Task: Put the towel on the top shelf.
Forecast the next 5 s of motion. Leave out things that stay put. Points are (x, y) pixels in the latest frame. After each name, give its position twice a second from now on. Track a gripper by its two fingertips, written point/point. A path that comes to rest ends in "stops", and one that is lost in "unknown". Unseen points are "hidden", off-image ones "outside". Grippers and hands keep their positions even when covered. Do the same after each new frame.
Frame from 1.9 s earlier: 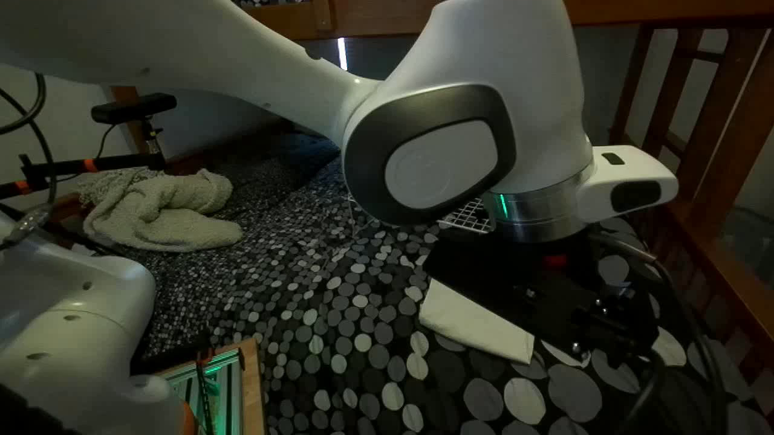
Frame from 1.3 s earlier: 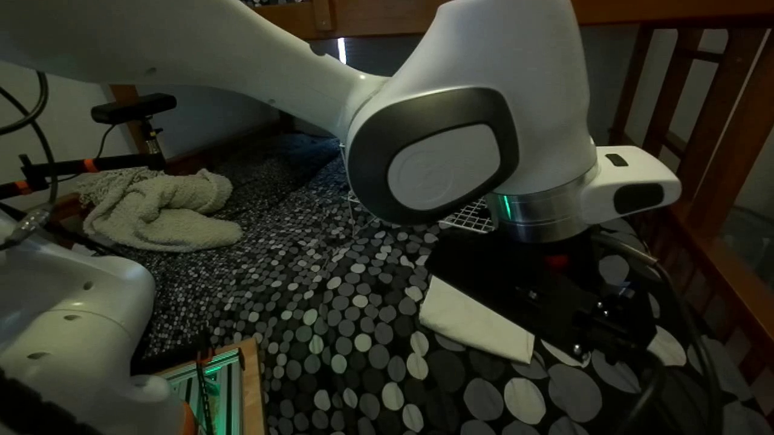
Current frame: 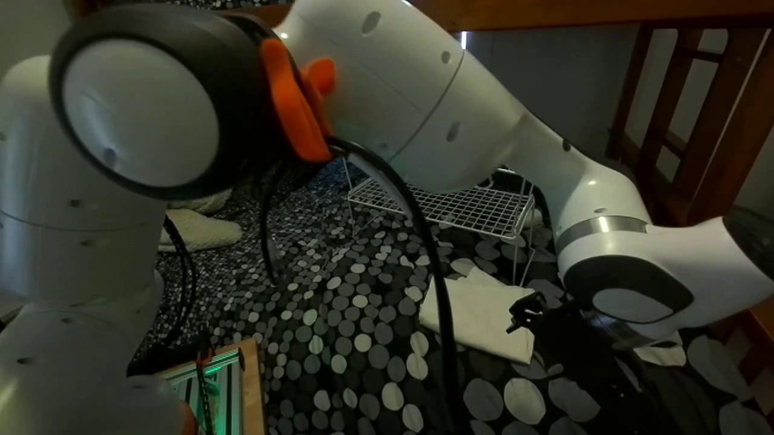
gripper: (549, 376)/(510, 334) (550, 378)/(513, 337) (523, 372)/(492, 335) (531, 371)/(500, 338) (528, 372)/(498, 340) (525, 367)/(505, 345) (514, 351)/(510, 348) (513, 340)/(511, 338) (509, 323)/(506, 321) (505, 316)/(503, 314) (505, 303)/(502, 302)

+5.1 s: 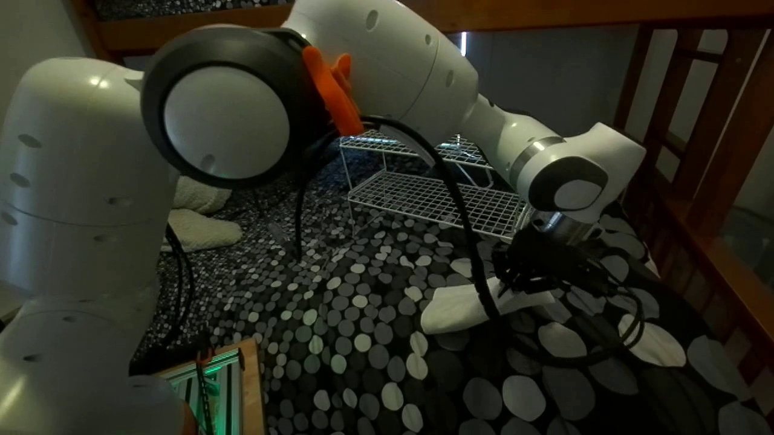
white folded towel: (481, 304) (486, 299) (491, 293) (494, 284) (492, 259) (485, 233) (468, 208) (469, 200) (466, 168) (464, 152) (463, 136)
gripper: (504, 300)/(502, 298) (499, 266)/(496, 265) (497, 263)/(495, 263) (500, 250)/(497, 250) (494, 223)/(491, 223) (492, 181)/(489, 181) (484, 156)/(482, 157) (482, 149)/(480, 150) (479, 112)/(477, 113) (473, 94)/(471, 95) (479, 79)/(478, 81)

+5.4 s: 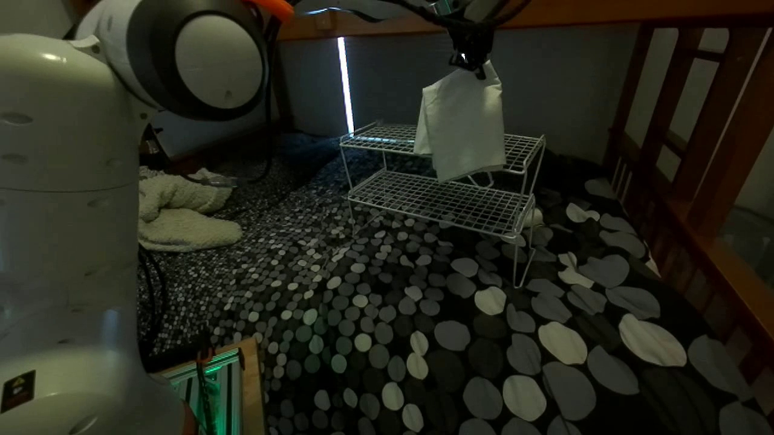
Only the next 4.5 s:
white folded towel: (462, 123) (463, 124) (469, 120) (474, 119) (476, 123) (483, 135) stops
gripper: (486, 77)/(484, 79) (486, 76)/(485, 78) (491, 71)/(490, 73) (497, 79)/(496, 81) (500, 77)/(495, 83) (506, 66)/(487, 88) (500, 59)/(471, 84) (501, 35)/(465, 58) (517, 13)/(475, 37) (507, 26)/(462, 44)

